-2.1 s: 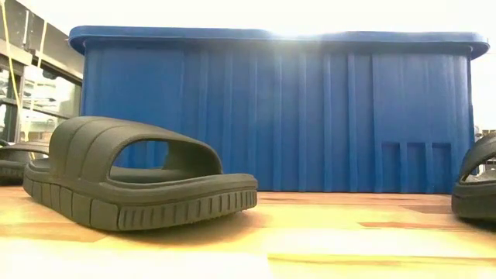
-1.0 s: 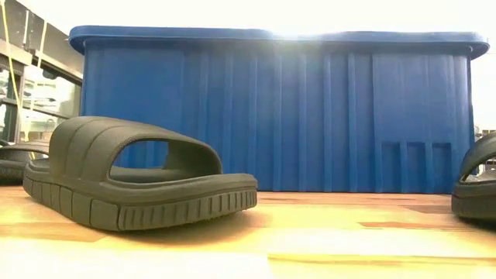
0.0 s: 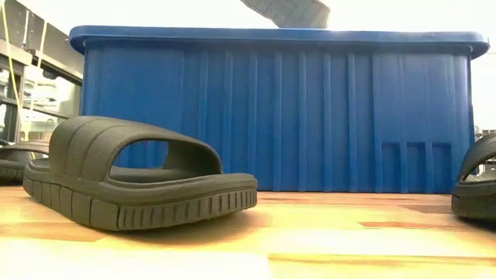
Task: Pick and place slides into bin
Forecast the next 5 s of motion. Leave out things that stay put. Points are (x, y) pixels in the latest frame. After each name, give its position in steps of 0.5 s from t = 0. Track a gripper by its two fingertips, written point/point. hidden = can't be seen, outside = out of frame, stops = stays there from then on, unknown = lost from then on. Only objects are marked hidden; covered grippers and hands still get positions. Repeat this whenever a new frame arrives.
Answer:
dark gray slide sandal: (290, 9) (295, 10) (297, 10) (301, 10) (309, 10) (339, 8) (346, 1) hidden hidden hidden (350, 13)

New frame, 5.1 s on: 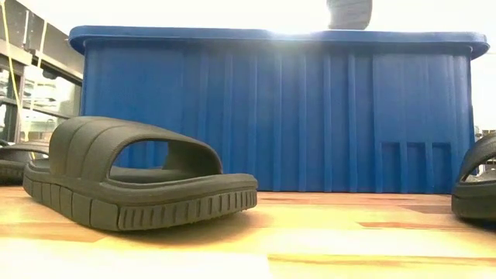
dark gray slide sandal: (350, 13) (354, 20) (359, 28) (363, 32) (362, 30) (359, 33) (353, 27) (347, 22) (336, 17) (321, 16) (312, 16)
left gripper: outside outside outside outside outside outside outside outside outside (288, 10)/(281, 14) (294, 14)/(284, 29)
right gripper: outside outside outside (377, 18)/(384, 11) (375, 17)/(382, 10) (370, 21)/(377, 14) (368, 13)/(374, 9) (366, 6)/(371, 3) (357, 2)/(362, 0) (345, 1)/(349, 0) (341, 1)/(346, 0)

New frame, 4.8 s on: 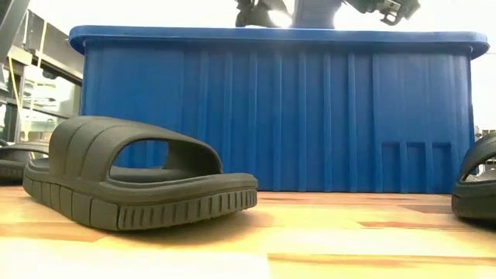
dark gray slide sandal: (314, 16) (308, 16) (308, 16) (308, 16) (301, 16) (293, 16) (288, 16) (288, 16) (293, 15) (295, 15) (304, 15)
left gripper: (293, 16)/(283, 29) (295, 12)/(285, 28) (295, 9)/(289, 20) (294, 9)/(289, 20) (290, 12)/(285, 22) (284, 15)/(280, 25) (281, 17)/(277, 26) (282, 16)/(278, 25) (285, 9)/(281, 17) (285, 4)/(282, 11) (287, 2)/(283, 7)

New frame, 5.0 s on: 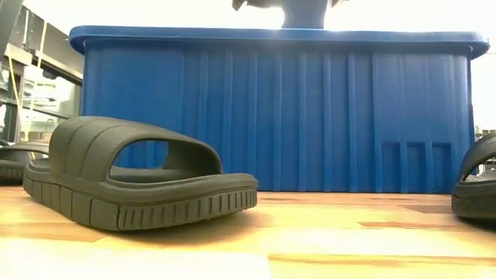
dark gray slide sandal: (304, 15) (341, 17) (353, 43) hidden hidden hidden hidden hidden hidden hidden hidden
right gripper: outside outside (349, 40)/(360, 45) (354, 34)/(369, 44) (359, 28)/(379, 42) (358, 28)/(380, 42) (358, 28)/(380, 42) outside outside outside outside

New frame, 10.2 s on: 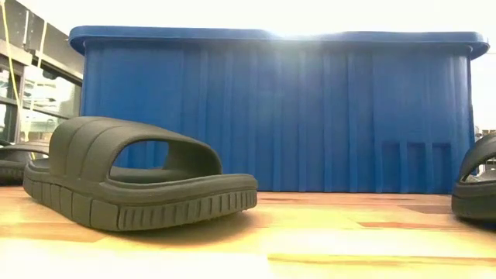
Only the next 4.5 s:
black slide sandal: (477, 180) (477, 180) (476, 181) (469, 182) hidden hidden hidden (305, 6) hidden hidden
right gripper: outside outside outside outside outside outside outside outside (273, 42)/(293, 42) (281, 71)/(303, 71)

